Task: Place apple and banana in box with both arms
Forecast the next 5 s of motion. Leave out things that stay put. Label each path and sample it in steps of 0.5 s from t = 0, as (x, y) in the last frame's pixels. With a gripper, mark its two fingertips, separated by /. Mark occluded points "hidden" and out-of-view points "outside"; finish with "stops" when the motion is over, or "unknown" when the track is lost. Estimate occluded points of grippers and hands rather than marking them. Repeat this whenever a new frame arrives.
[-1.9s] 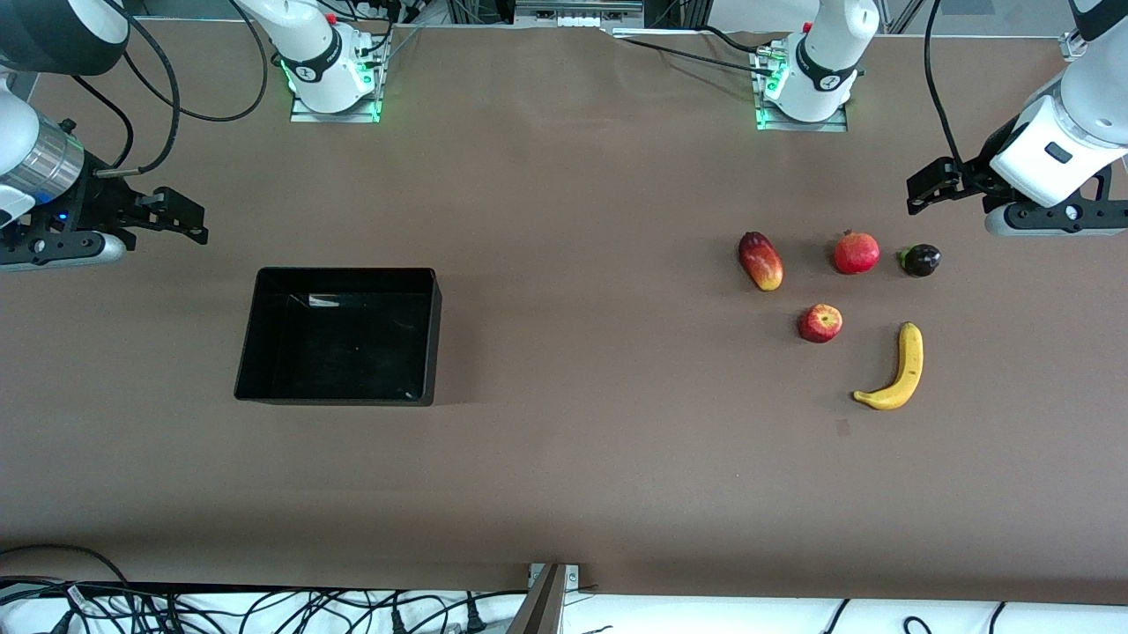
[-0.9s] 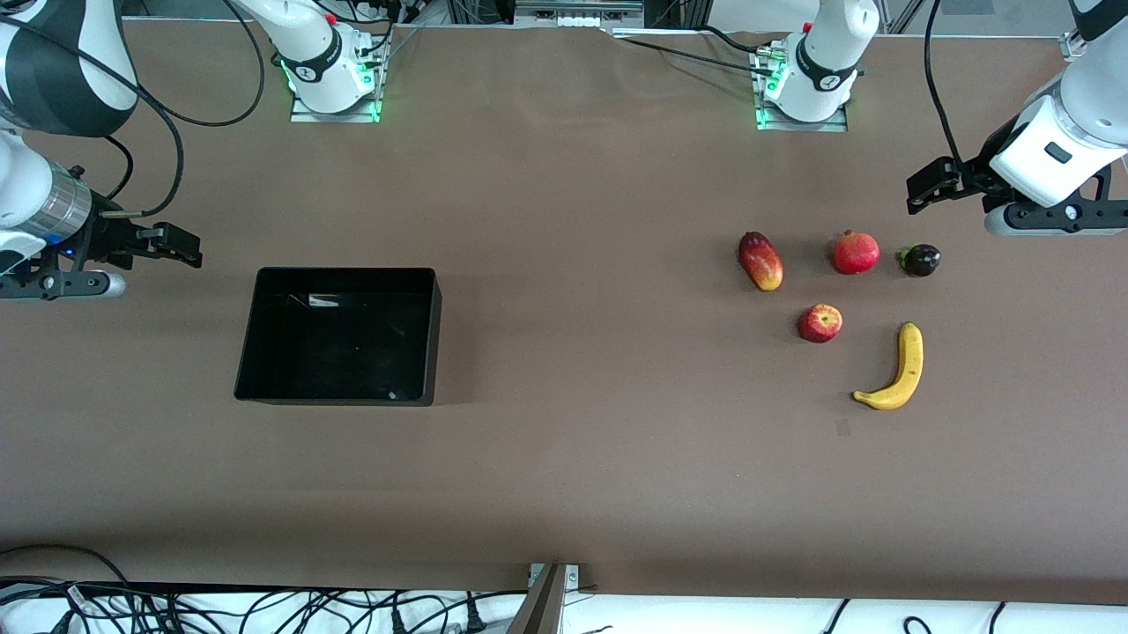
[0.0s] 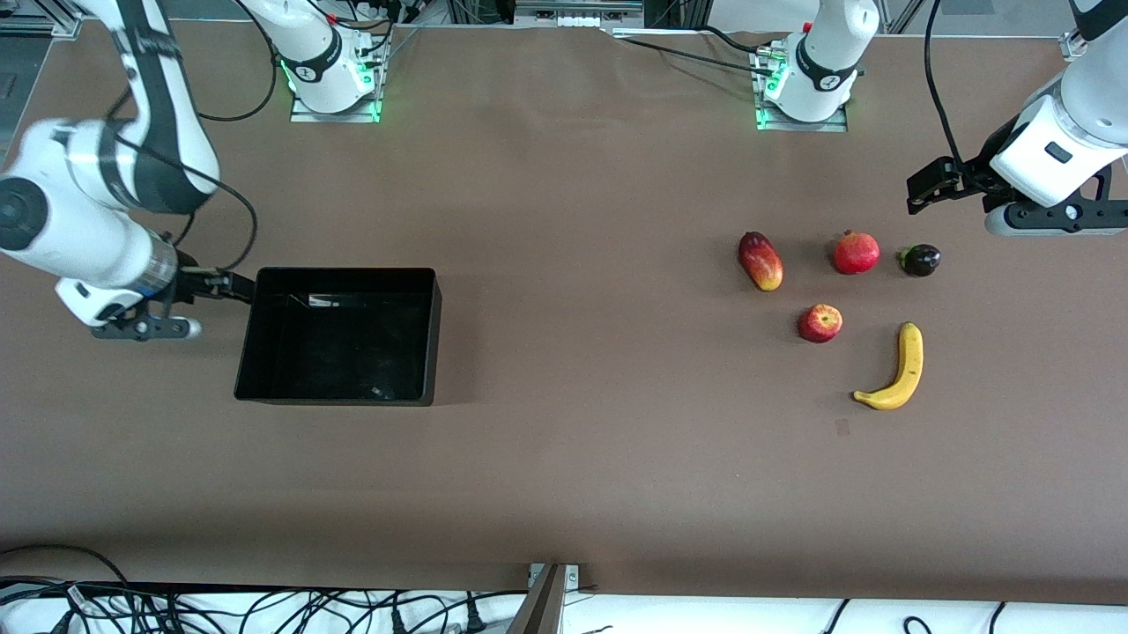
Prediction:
black box: (338, 335) (338, 335) (338, 338) (358, 340) (471, 333) (584, 325) (624, 322) (651, 320) (665, 319) stops
robot's left gripper: (910, 209)/(980, 208) (911, 209)/(980, 208) (910, 208)/(980, 207) (910, 207)/(979, 206) (911, 207)/(980, 206) (911, 207)/(980, 206) (911, 207)/(980, 206) (912, 204)/(981, 203) (903, 221)/(967, 217) (847, 308)/(901, 307) (805, 328)/(853, 330)
robot's right gripper: (191, 296)/(246, 297) (225, 315)/(273, 317) (241, 311)/(271, 312) (262, 324)/(264, 324) (341, 325)/(343, 325) (485, 301)/(488, 301) (567, 294)/(569, 294) (570, 298)/(584, 298) (473, 311)/(526, 317) (262, 268)/(326, 271) (160, 220)/(225, 222)

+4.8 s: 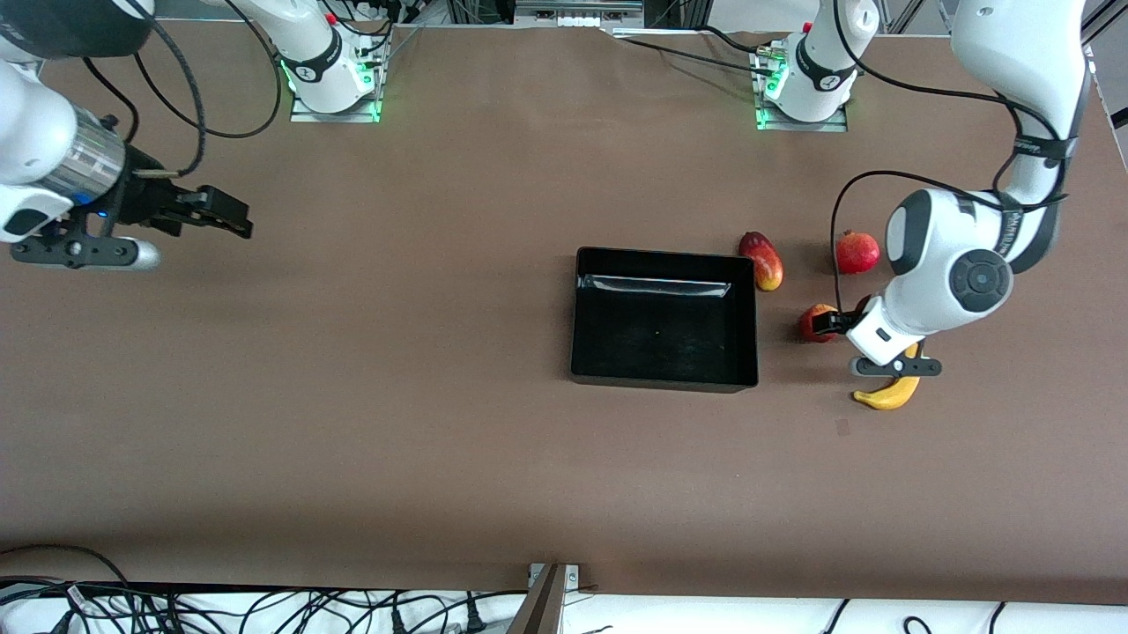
red apple: (820, 322) (820, 322) (802, 318) (763, 309) (728, 301) hidden hidden (606, 299) stops
robot's left gripper: (819, 331)/(868, 331) (793, 323)/(839, 326) (794, 321)/(830, 323) (807, 318)/(844, 322) (694, 289)/(731, 295) (598, 295)/(633, 296) (585, 295)/(626, 296) (631, 306)/(681, 302) (805, 340)/(861, 336) (895, 362)/(948, 378) (892, 370)/(935, 396)
robot's right gripper: (182, 229)/(247, 231) (138, 211)/(205, 211) (128, 222)/(198, 222) (119, 224)/(190, 224) stops

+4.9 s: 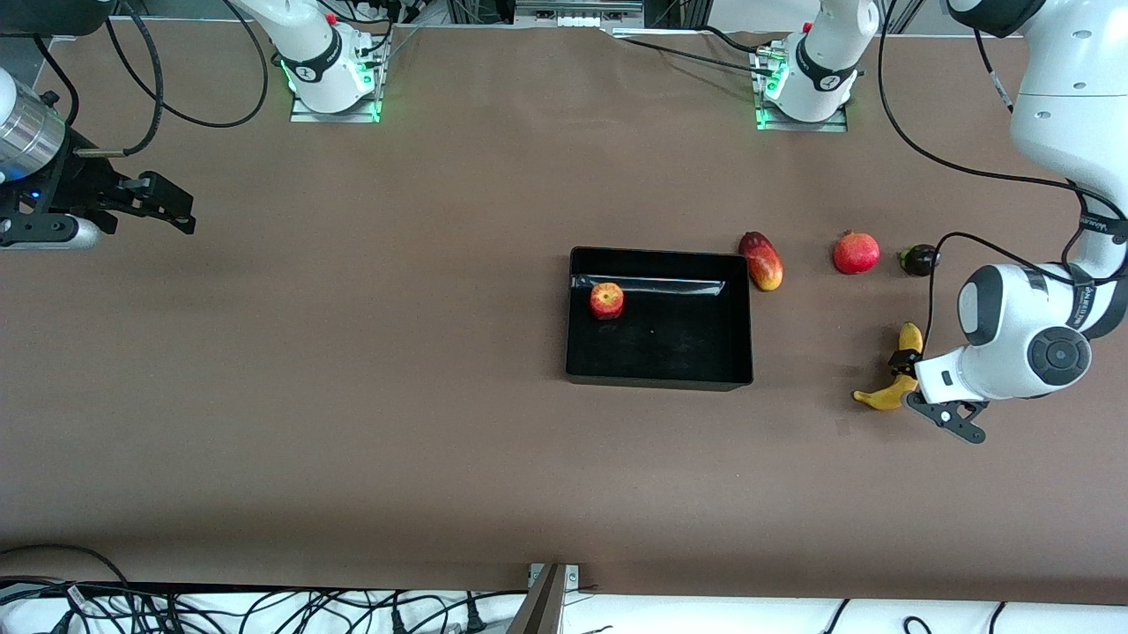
yellow banana: (897, 372) (898, 372) (904, 375) (839, 344) (713, 312) (700, 317) (696, 323) stops
robot's left gripper: (895, 371)/(939, 397) (896, 375)/(915, 389) (899, 381)/(913, 393) (837, 349)/(855, 359) (711, 312)/(730, 315) (700, 320)/(718, 322) (696, 327)/(713, 328) (694, 328)/(717, 331) (688, 328)/(736, 333) (750, 318)/(810, 317) (869, 286)/(939, 284)

